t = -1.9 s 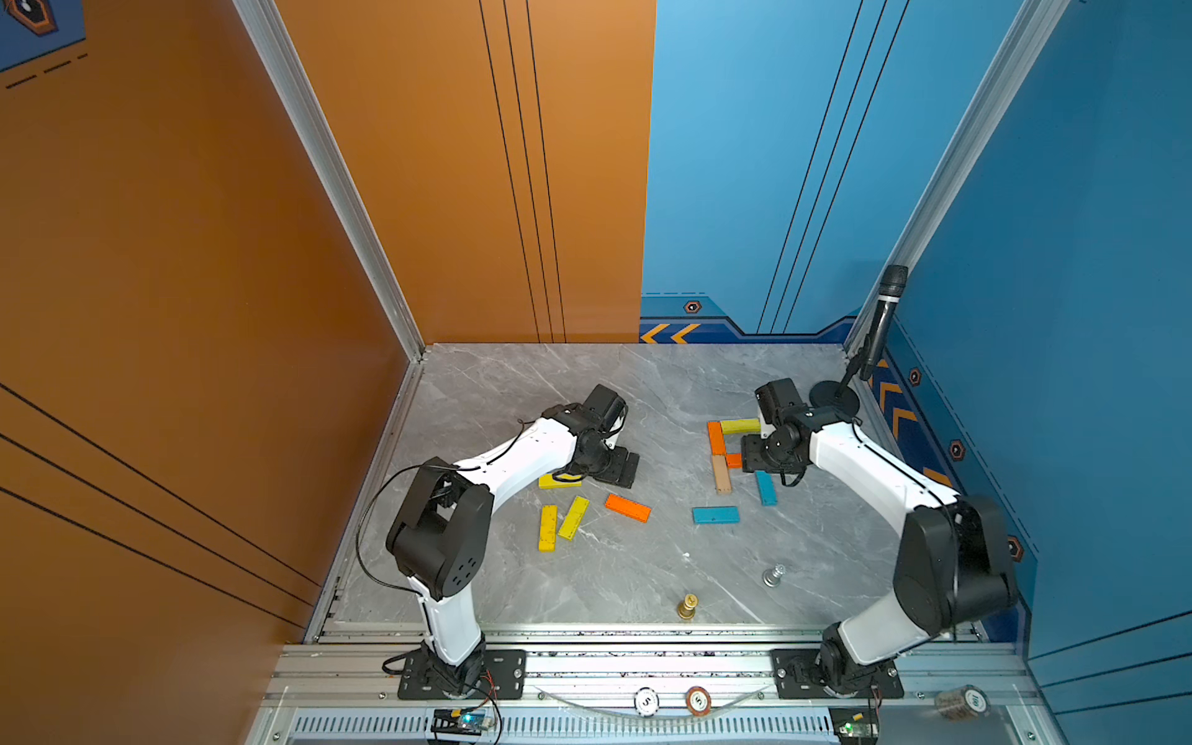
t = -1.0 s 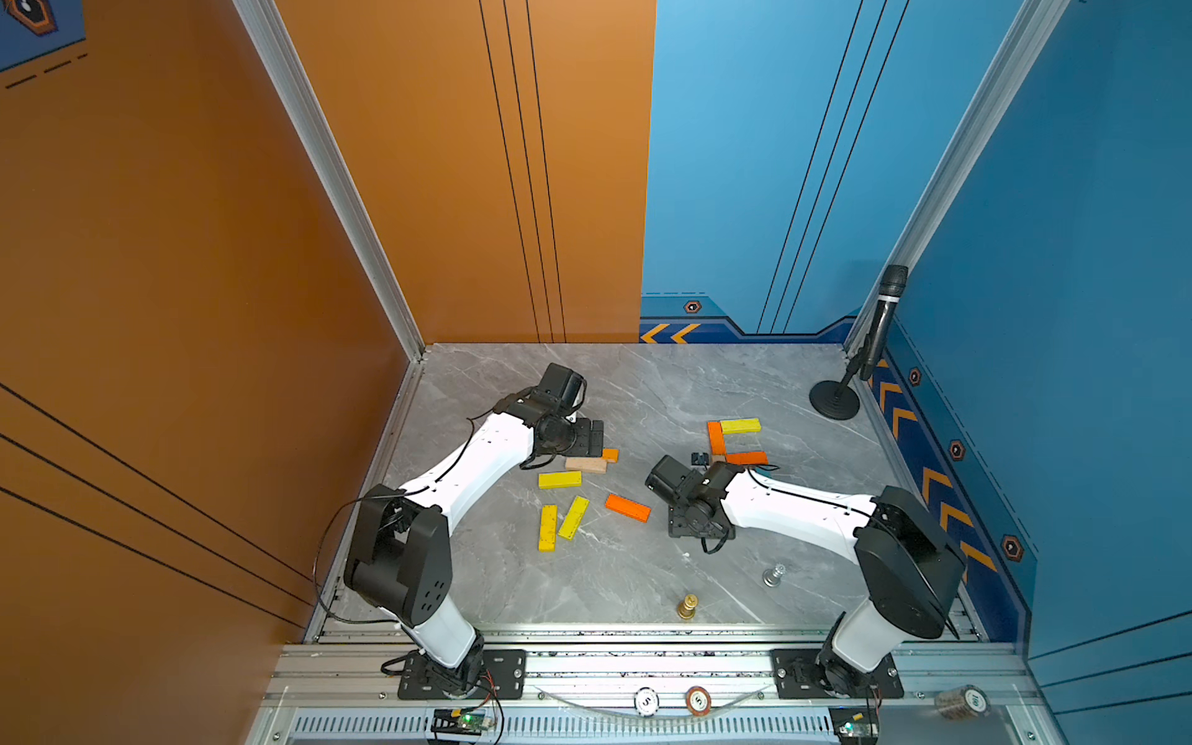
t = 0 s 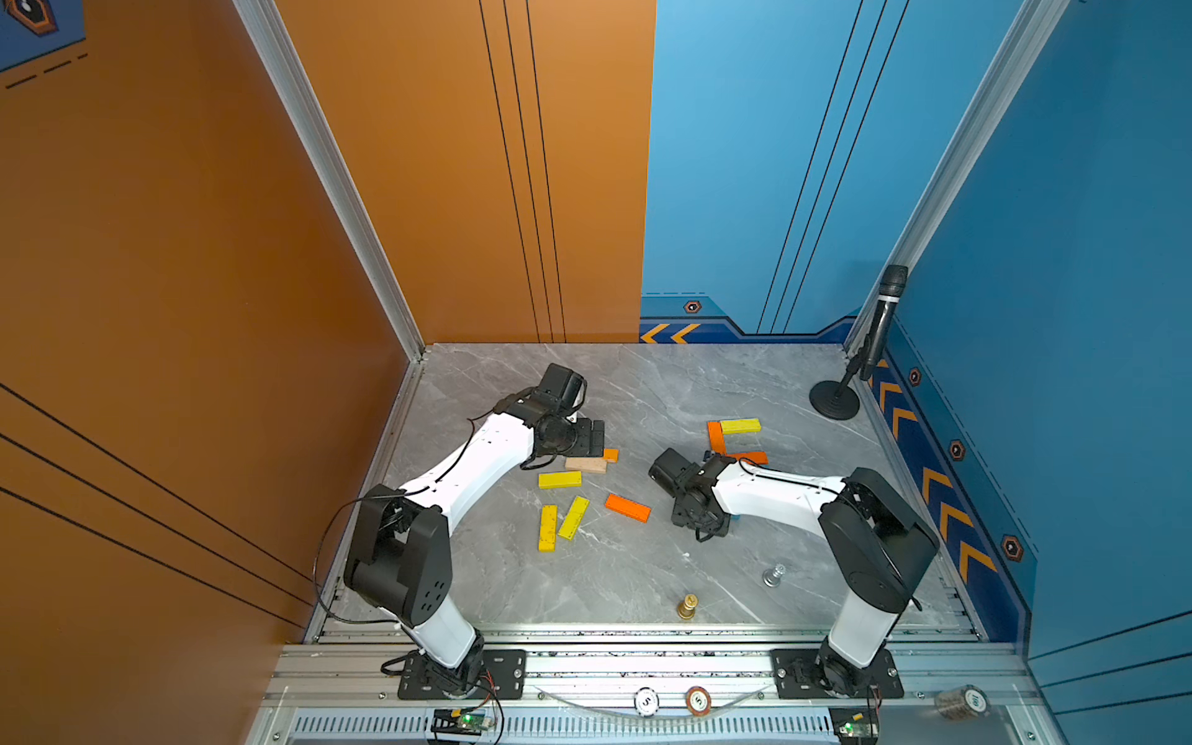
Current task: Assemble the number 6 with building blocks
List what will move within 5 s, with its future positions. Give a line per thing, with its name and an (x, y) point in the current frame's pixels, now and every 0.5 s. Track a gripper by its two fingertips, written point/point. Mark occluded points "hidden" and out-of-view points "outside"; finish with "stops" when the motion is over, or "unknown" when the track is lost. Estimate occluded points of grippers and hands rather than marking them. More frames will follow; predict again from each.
robot's right gripper: (689, 517)/(714, 524) (696, 515)/(720, 522) (707, 513)/(732, 520) (713, 513)/(738, 519) (717, 512)/(742, 518) (719, 511)/(744, 516) (719, 510)/(745, 515) stops

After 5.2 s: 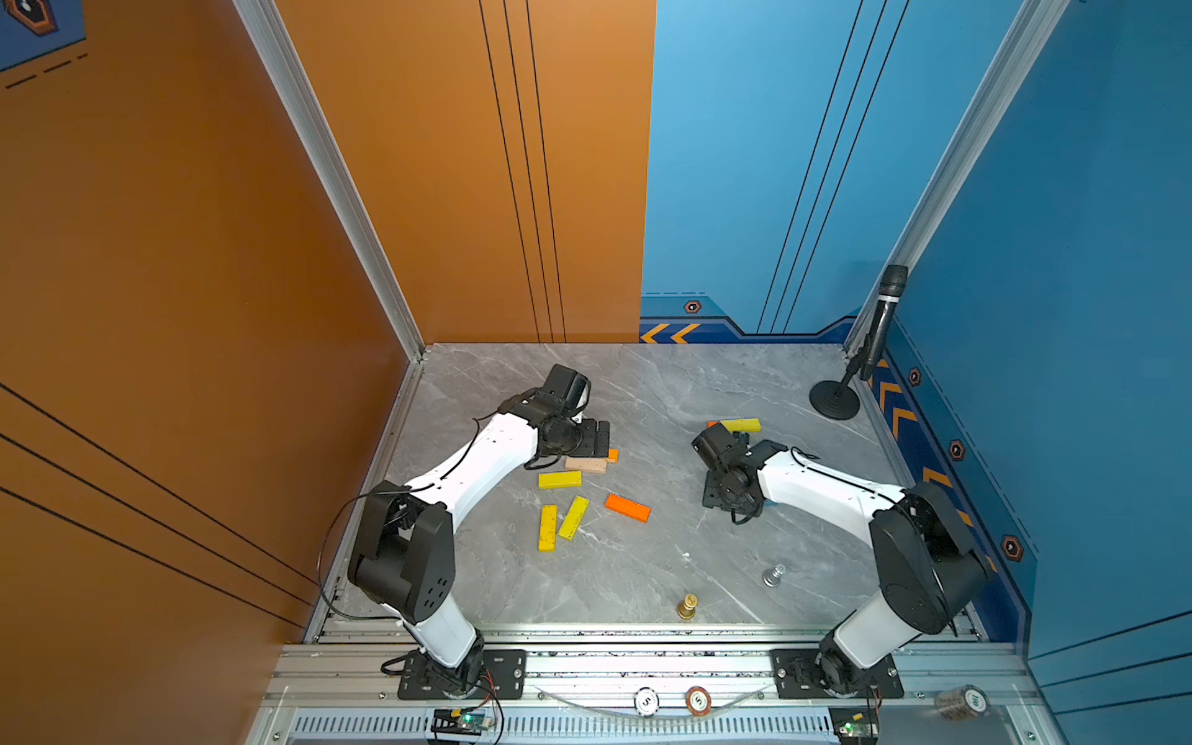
robot's left gripper: (565, 446)/(608, 446) (562, 446)/(604, 446) (565, 456)/(608, 460) (579, 452)/(620, 457) (586, 448)/(626, 450) (607, 444)/(644, 443) (566, 410)/(606, 398) (514, 435)/(558, 420) (505, 444)/(550, 429) stops
robot's right gripper: (714, 498)/(742, 504) (739, 480)/(769, 487) (696, 479)/(731, 479) (689, 483)/(730, 483) (700, 480)/(741, 482) (708, 479)/(748, 483) (650, 478)/(678, 472) (609, 473)/(627, 468) (611, 466)/(626, 463) (616, 473)/(634, 468) (607, 458)/(619, 457)

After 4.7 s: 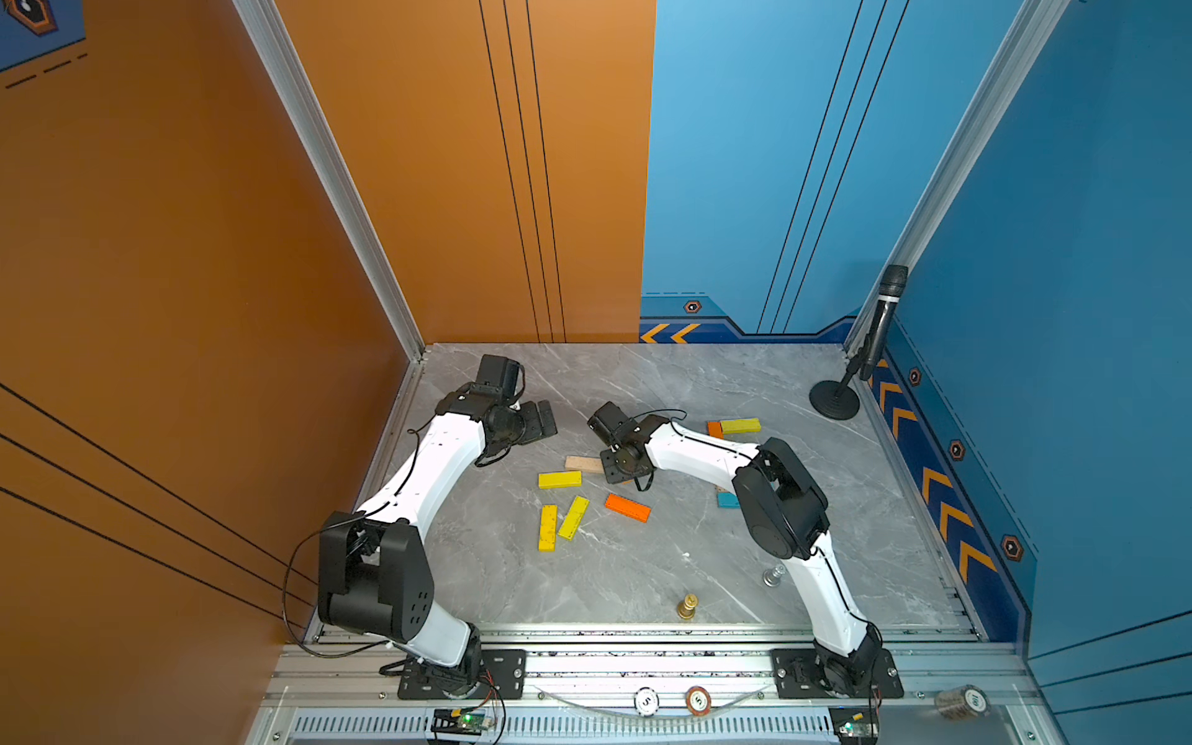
red-orange block: (628, 507) (628, 507) (628, 507) (628, 507) hidden hidden (648, 475) stops
robot's right gripper: (615, 472)/(630, 468) (596, 447)/(613, 446) (618, 462)/(655, 455) (623, 500)/(662, 495) (613, 527)/(649, 528) (618, 493)/(647, 495) (638, 465)/(664, 461) (643, 464)/(657, 464) (648, 441)/(660, 447) (650, 423)/(667, 434) (643, 455)/(669, 458)

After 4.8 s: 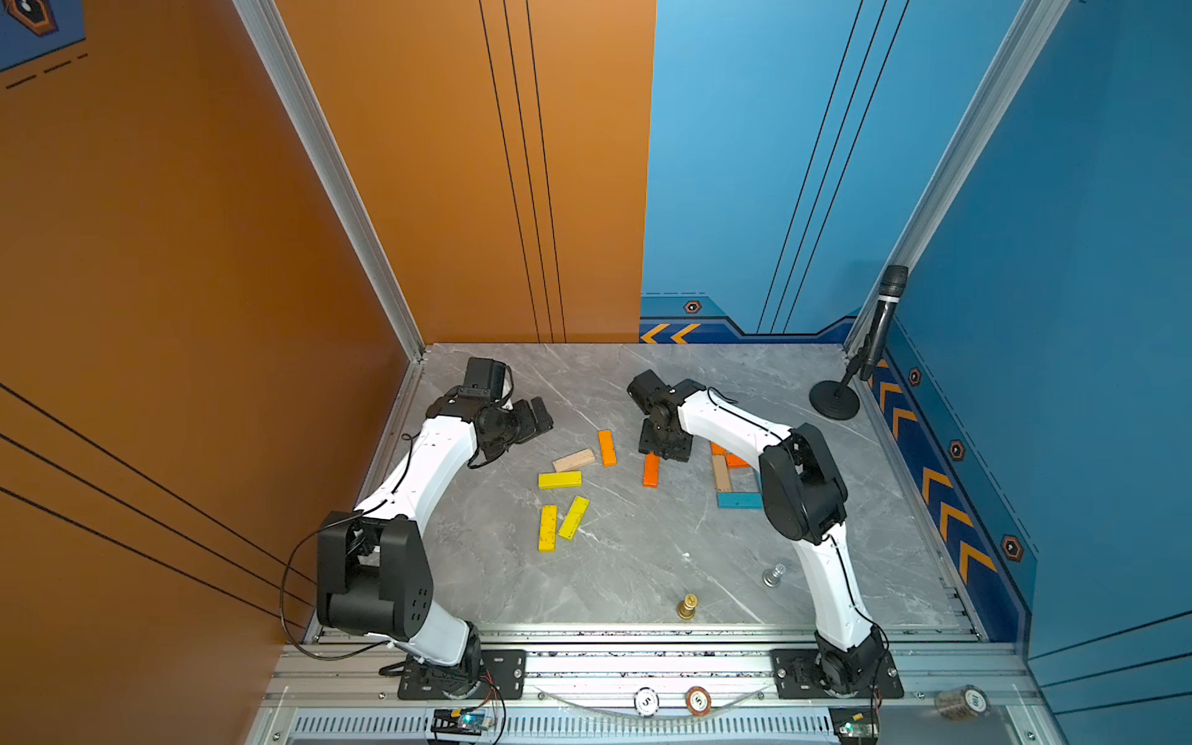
red-orange block: (652, 467) (652, 467) (651, 465) (644, 453) (638, 442) (633, 432) stops
robot's left gripper: (511, 442)/(551, 422) (513, 441)/(552, 421) (513, 440)/(553, 421) (513, 440)/(553, 421) (514, 442)/(554, 422) (521, 445)/(561, 427) (572, 443)/(603, 439) (578, 434)/(599, 433) (577, 439)/(597, 438) stops
robot's right gripper: (651, 450)/(675, 456) (645, 456)/(669, 458) (646, 468)/(658, 470) (644, 439)/(650, 446) (630, 424)/(633, 441) (636, 393)/(650, 411) (656, 413)/(676, 414) (657, 433)/(672, 433) stops

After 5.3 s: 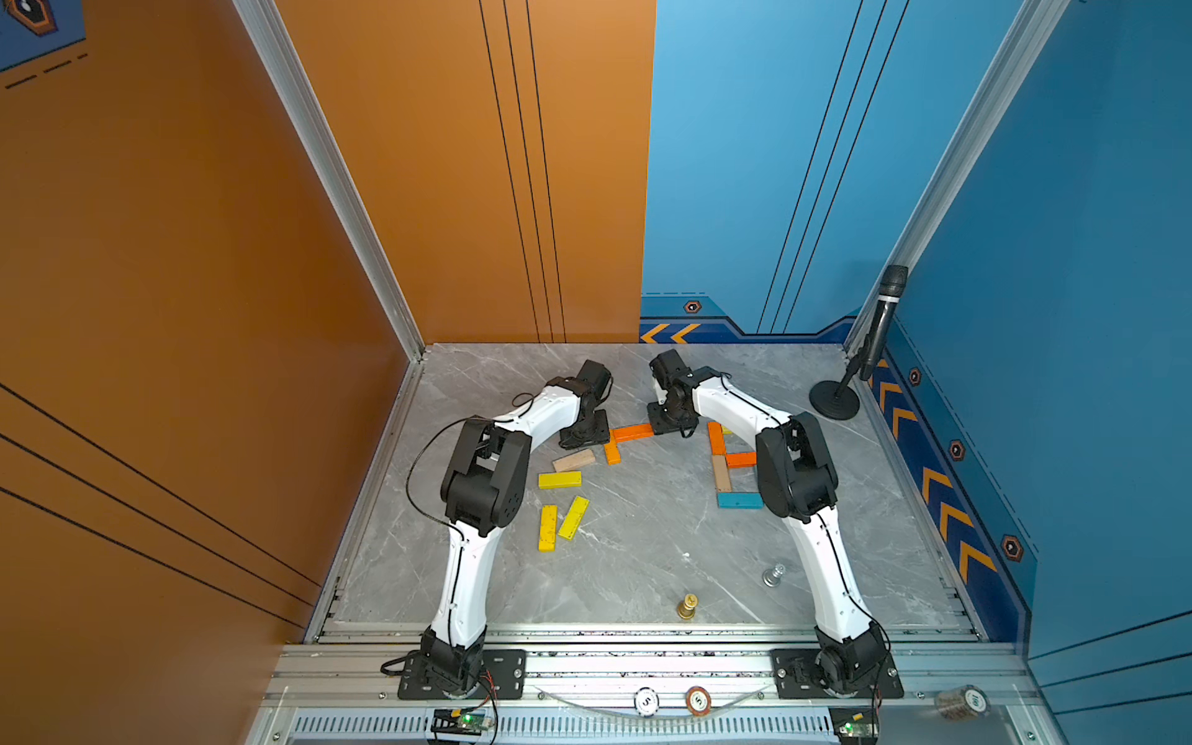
tan wooden block: (574, 460) (574, 460) (574, 460) (574, 460) (574, 460) (572, 463) (566, 474) (574, 478) (587, 480) (599, 482) (603, 480)
yellow block: (561, 479) (561, 479) (561, 479) (561, 479) (561, 479) (561, 483) (558, 498) (557, 504) stops
yellow block: (574, 518) (574, 518) (574, 518) (574, 518) (574, 518) (574, 518) (572, 530) (571, 536) (571, 540) stops
robot's left gripper: (579, 444)/(600, 439) (580, 434)/(601, 431) (580, 430)/(602, 427) (551, 404)/(580, 398) (566, 447)/(590, 457) (566, 460)/(584, 470) (564, 473)/(576, 478) (573, 493)/(586, 495) (591, 494)/(605, 495) (595, 488)/(610, 489) (597, 486)/(611, 486)
robot's right gripper: (653, 429)/(670, 427) (654, 433)/(670, 431) (655, 434)/(673, 433) (663, 410)/(683, 410) (675, 434)/(696, 434) stops

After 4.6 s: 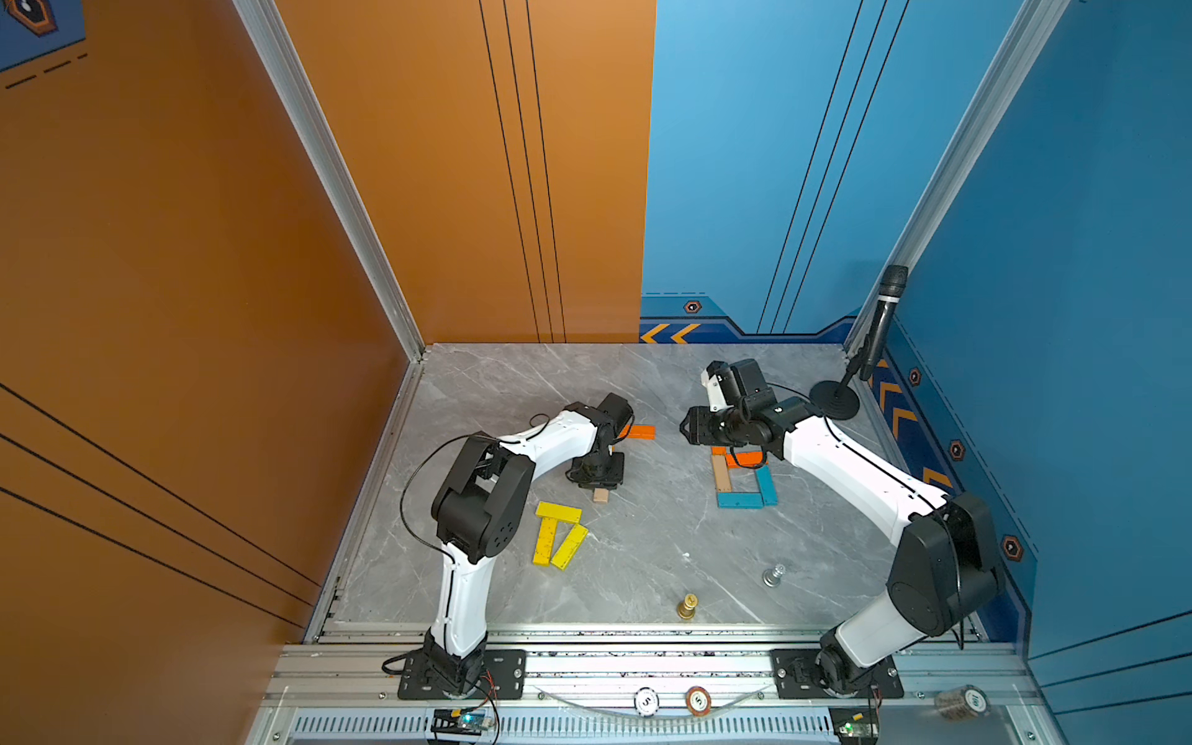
robot's left gripper: (596, 487)/(611, 488) (597, 485)/(612, 486) (598, 481)/(613, 482) (581, 461)/(610, 460) (531, 450)/(572, 439) (522, 443)/(561, 429) stops
robot's right gripper: (681, 428)/(702, 430) (681, 428)/(702, 430) (681, 428)/(702, 430) (676, 432)/(697, 433) (630, 498)/(650, 488) (613, 513)/(629, 503) (609, 506)/(621, 498) stops

